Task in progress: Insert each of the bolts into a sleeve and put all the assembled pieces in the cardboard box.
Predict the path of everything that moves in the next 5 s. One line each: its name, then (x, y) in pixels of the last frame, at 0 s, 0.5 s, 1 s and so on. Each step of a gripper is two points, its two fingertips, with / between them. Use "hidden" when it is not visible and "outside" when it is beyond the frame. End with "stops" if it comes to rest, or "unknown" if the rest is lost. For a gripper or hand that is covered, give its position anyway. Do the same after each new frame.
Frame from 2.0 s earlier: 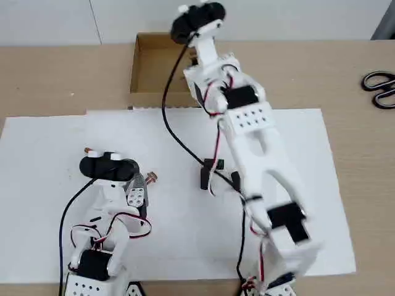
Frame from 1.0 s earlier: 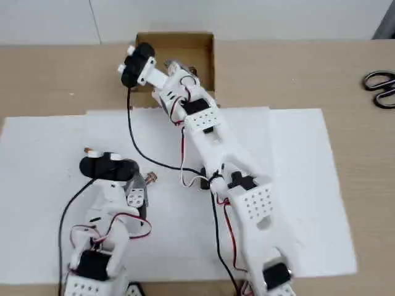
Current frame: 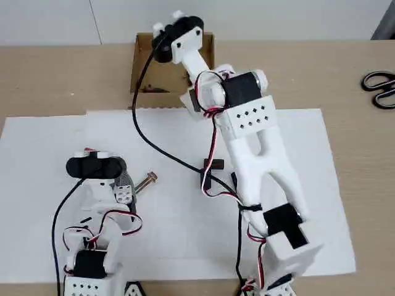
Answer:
copper bolt: (154, 91) (178, 84) (193, 80) stops
black sleeve: (157, 91) (180, 84) (193, 80) stops
left gripper: (115, 158)/(122, 160) (117, 159)/(123, 160) (118, 159)/(124, 160) (118, 159)/(124, 160) (118, 159)/(124, 160) (118, 160)/(124, 161) (118, 160)/(125, 161) (108, 158)/(120, 160) (107, 158)/(125, 164) (122, 166)/(142, 176) (127, 172)/(144, 182)
right gripper: (195, 103)/(215, 92) (214, 151)/(236, 141) (228, 182)/(250, 174) (233, 186)/(251, 179) (234, 180)/(247, 176) (245, 164)/(259, 162) (257, 148)/(270, 147) (285, 156)/(298, 157) (312, 182)/(325, 185) (327, 193)/(340, 198) (327, 194)/(340, 198)

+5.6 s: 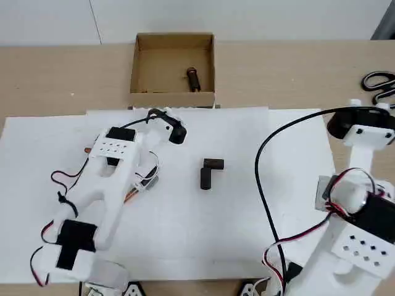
copper bolt: (139, 188) (139, 183) (131, 168) (122, 168) (118, 170) (130, 175) (149, 169) (165, 168) (179, 175) (189, 188) (196, 195)
left gripper: (132, 179)/(146, 189) (136, 178)/(145, 184) (129, 164)/(137, 168) (119, 162)/(129, 165) (115, 165)/(126, 165) (120, 163)/(131, 160) (138, 160)/(148, 154) (153, 158)/(163, 153) (167, 165)/(179, 161) (179, 180)/(190, 179) (172, 187)/(194, 208)
right gripper: (327, 195)/(340, 199) (326, 195)/(339, 199) (321, 189)/(335, 191) (320, 187)/(334, 187) (310, 192)/(325, 191) (252, 179)/(264, 175) (206, 192)/(217, 185) (191, 197)/(201, 188) stops

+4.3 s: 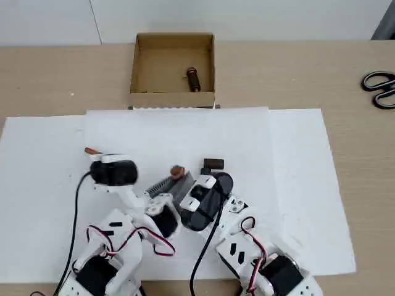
copper bolt: (188, 186) (191, 192) (196, 195) (233, 170) hidden hidden hidden hidden hidden hidden (197, 67)
black sleeve: hidden (191, 190) hidden hidden hidden hidden hidden hidden hidden hidden (197, 60)
left gripper: (178, 176)/(189, 173) (180, 185)/(192, 189) (156, 172)/(176, 182) (126, 160)/(137, 161) (114, 158)/(120, 159) (115, 158)/(121, 159) (116, 158)/(122, 159) (116, 158)/(122, 159) (114, 157)/(121, 159) (106, 156)/(115, 158) (100, 154)/(110, 157)
right gripper: (191, 198)/(201, 189) (188, 196)/(199, 187) (191, 198)/(201, 189) (227, 172)/(239, 166) (234, 131)/(247, 126) (206, 90)/(217, 84) (180, 58)/(191, 47) (172, 56)/(183, 37) (176, 65)/(187, 53) (193, 105)/(209, 95) (207, 142)/(227, 134)

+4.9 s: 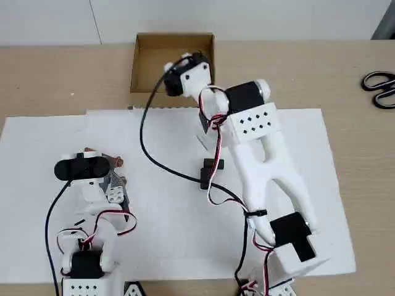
black sleeve: (206, 178) (206, 178) (206, 178) (206, 178) (206, 178) (211, 175) (236, 158) (264, 160) (293, 173) (317, 184) (317, 184)
left gripper: (100, 154)/(110, 157) (100, 154)/(110, 157) (100, 154)/(110, 157) (100, 154)/(110, 157) (100, 154)/(110, 157) (99, 154)/(109, 156) (93, 150)/(106, 153) (91, 148)/(103, 155) (92, 146)/(100, 161) (94, 145)/(99, 166) (102, 148)/(105, 164)
right gripper: (207, 137)/(226, 128) (209, 161)/(229, 156) (201, 173)/(222, 168) (196, 175)/(215, 171) (198, 176)/(214, 172) (204, 173)/(217, 171) (229, 155)/(242, 155) (257, 155)/(270, 157) (288, 167)/(301, 171) (312, 176)/(325, 183) (312, 176)/(325, 183)

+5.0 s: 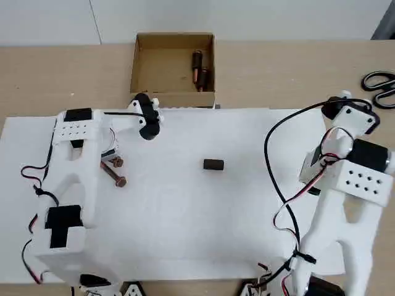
copper bolt: (104, 157) (104, 157) (104, 156) (106, 156) (107, 156) (111, 144) (116, 129) (126, 131) (123, 152) (125, 157) (149, 165)
black sleeve: (317, 184) (317, 184) (317, 184) (317, 184) (317, 184) hidden hidden (314, 187) hidden (206, 185) (188, 191)
copper bolt: (110, 172) (110, 172) (112, 170) (111, 171) (112, 174) (113, 177) (115, 180) hidden hidden hidden (115, 181)
left gripper: (102, 148)/(105, 164) (94, 147)/(94, 164) (97, 149)/(98, 163) (105, 151)/(105, 162) (110, 151)/(110, 161) (114, 138)/(117, 147) (119, 122)/(123, 130) (122, 128)/(133, 130) (118, 150)/(130, 148) (116, 153)/(126, 146) (140, 158)/(151, 153)
right gripper: (312, 176)/(325, 183) (312, 176)/(325, 183) (312, 176)/(325, 183) (312, 176)/(325, 183) (312, 176)/(325, 183) (315, 178)/(328, 184) (318, 181)/(331, 186) (305, 187)/(321, 191) (263, 175)/(276, 172) (199, 189)/(212, 181) (181, 196)/(195, 187)

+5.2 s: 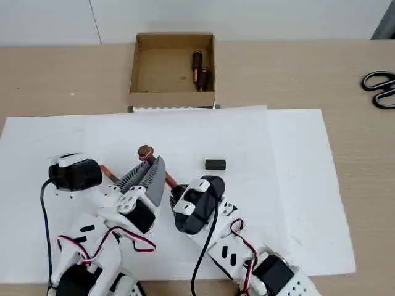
copper bolt: (159, 168) (169, 176) (180, 192) (182, 197) (209, 183) (236, 169) (252, 161) hidden hidden hidden hidden
black sleeve: (181, 194) (183, 193) (183, 194) (180, 195) (207, 183) (233, 170) (249, 162) hidden hidden hidden hidden
left gripper: (149, 160)/(160, 156) (159, 167)/(170, 163) (171, 184)/(185, 185) (170, 192)/(185, 198) (147, 180)/(160, 184) (125, 167)/(134, 169) (112, 160)/(120, 161) (114, 160)/(121, 161) stops
right gripper: (174, 199)/(188, 190) (176, 199)/(189, 189) (175, 199)/(189, 190) (175, 200)/(188, 192) (199, 185)/(214, 178) (224, 169)/(240, 165) (230, 139)/(245, 135) (207, 87)/(219, 82) (191, 56)/(202, 49) (185, 56)/(197, 45) (180, 56)/(193, 43)

